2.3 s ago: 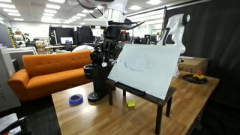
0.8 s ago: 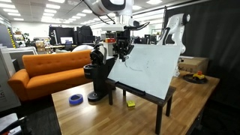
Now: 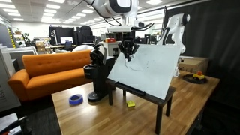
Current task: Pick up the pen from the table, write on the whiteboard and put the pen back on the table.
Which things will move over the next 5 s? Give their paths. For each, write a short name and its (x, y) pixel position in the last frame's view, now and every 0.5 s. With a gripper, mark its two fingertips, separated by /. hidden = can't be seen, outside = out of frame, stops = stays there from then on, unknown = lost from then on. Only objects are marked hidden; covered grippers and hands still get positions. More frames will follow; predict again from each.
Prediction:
white marker pen: (130, 58) (130, 58) (130, 59) (130, 61) (132, 60) (131, 58) (130, 58) (130, 57) (126, 58) (124, 59) (131, 60)
gripper: (128, 61)/(126, 61) (129, 61)/(126, 61) (127, 62)/(125, 61) (128, 65)/(125, 65) (131, 63)/(129, 63) (129, 62)/(126, 61) (127, 61)/(125, 61) (128, 59)/(126, 58) (119, 57)/(117, 56) (123, 63)/(120, 62) (131, 62)/(128, 61)

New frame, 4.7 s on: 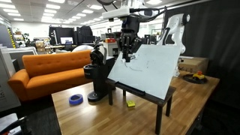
white marker pen: (129, 58) (133, 62) (135, 63) (135, 63) (137, 66) (141, 66) (141, 64) (137, 62) (136, 63) (138, 63) (139, 62)
gripper: (127, 62)/(125, 62) (133, 64)/(130, 64) (134, 67)/(131, 66) (134, 66)/(131, 65) (135, 69)/(132, 68) (141, 70)/(138, 69) (140, 67)/(137, 67) (135, 66)/(133, 65) (135, 66)/(132, 65) (136, 69)/(133, 69) (139, 70)/(136, 69)

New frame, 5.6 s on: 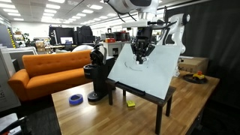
white marker pen: (142, 60) (133, 58) (118, 60) (105, 73) (96, 90) (93, 105) (96, 118) (96, 126) (97, 132) (97, 133) (97, 133)
gripper: (140, 64)/(137, 63) (132, 62)/(130, 62) (117, 61)/(114, 60) (102, 74)/(99, 73) (93, 95)/(90, 94) (91, 110)/(88, 109) (93, 124)/(91, 123) (95, 132)/(92, 130) outside outside outside

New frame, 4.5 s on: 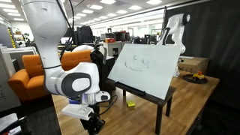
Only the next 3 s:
gripper: outside outside outside outside/(86, 133) (98, 124)/(84, 121) (96, 109)/(82, 106) (96, 90)/(83, 88)

